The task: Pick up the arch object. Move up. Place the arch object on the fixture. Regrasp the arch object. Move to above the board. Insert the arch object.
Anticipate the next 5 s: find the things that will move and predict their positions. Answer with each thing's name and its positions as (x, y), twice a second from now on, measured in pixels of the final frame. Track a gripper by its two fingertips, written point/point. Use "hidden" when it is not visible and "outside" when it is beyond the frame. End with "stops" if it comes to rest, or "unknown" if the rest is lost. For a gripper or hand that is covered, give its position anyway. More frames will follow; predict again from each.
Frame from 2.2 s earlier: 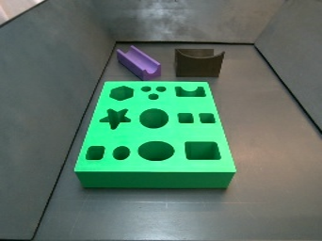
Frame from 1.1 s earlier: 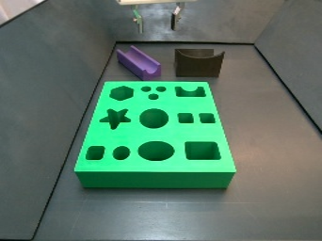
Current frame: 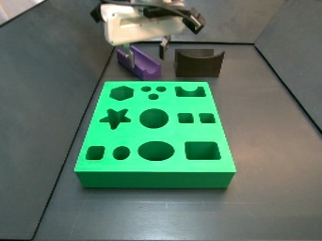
purple arch block: (139, 63) (140, 63) (140, 63) (140, 63) (140, 59) (139, 48) (139, 32) (139, 15) (143, 4) (162, 9) (179, 8)
gripper: (161, 60)/(136, 67) (162, 68)/(137, 76) (154, 71)/(143, 74) (154, 71)/(143, 74) (154, 70)/(143, 73) (154, 57)/(142, 60) (154, 42)/(141, 44) (154, 21)/(140, 23) (156, 11)/(141, 13) (174, 17)/(158, 17) (188, 16)/(172, 16)

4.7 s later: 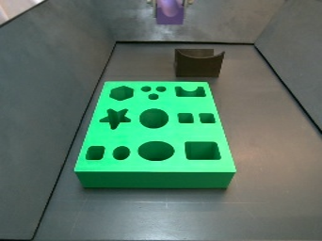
purple arch block: (170, 9) (185, 7) (196, 9) (202, 12) (202, 21) (200, 39) (199, 51) stops
gripper: (179, 17)/(164, 17) (194, 12)/(178, 13) (210, 11)/(193, 12) (216, 10)/(199, 10) (216, 11)/(199, 11) (212, 39)/(196, 38) (217, 53)/(189, 52) (225, 33)/(190, 33) (231, 7)/(192, 6) outside outside

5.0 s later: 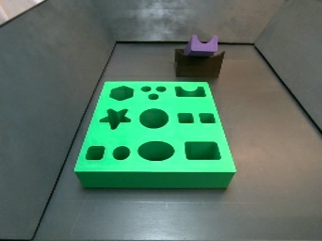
purple arch block: (199, 51) (199, 51) (199, 51) (199, 51) (199, 51) (199, 51) (199, 51) (199, 51) (203, 39) (211, 16) (211, 7)
gripper: outside outside outside outside outside outside (224, 23)/(190, 22) (220, 46)/(188, 45) (214, 42)/(200, 42) (223, 18)/(207, 18) outside

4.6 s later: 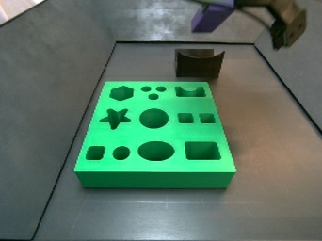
purple arch block: (213, 12) (211, 6) (208, 0) (174, 1) (157, 5) (153, 8) (163, 9) (179, 23) (193, 41) (200, 53) (203, 60)
gripper: (225, 11)/(209, 11) outside outside outside outside outside outside outside (206, 34)/(186, 31) (218, 38)/(198, 34) (218, 42)/(197, 39)

